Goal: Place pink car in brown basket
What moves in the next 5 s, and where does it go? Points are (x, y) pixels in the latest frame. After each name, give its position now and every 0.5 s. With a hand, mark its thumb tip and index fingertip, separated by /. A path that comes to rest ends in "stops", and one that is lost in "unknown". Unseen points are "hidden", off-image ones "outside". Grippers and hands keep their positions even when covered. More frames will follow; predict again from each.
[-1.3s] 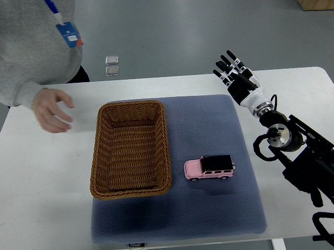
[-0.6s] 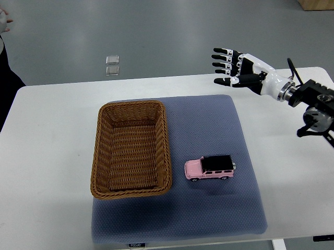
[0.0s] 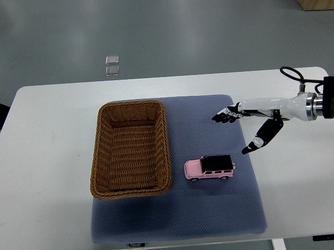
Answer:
pink toy car: (210, 168) (210, 168) (210, 168) (210, 164) (210, 152) (207, 118) (180, 127) (153, 135) (127, 144) stops
black and white robot hand: (242, 153)/(214, 120) (233, 167)/(211, 135) (228, 178)/(209, 146) (223, 173)/(211, 147) (220, 160)/(213, 139) (217, 127)/(211, 104) (190, 132)/(182, 111) (164, 138)/(154, 118) (144, 143)/(130, 116) (184, 95)/(174, 85) (219, 53)/(214, 61)

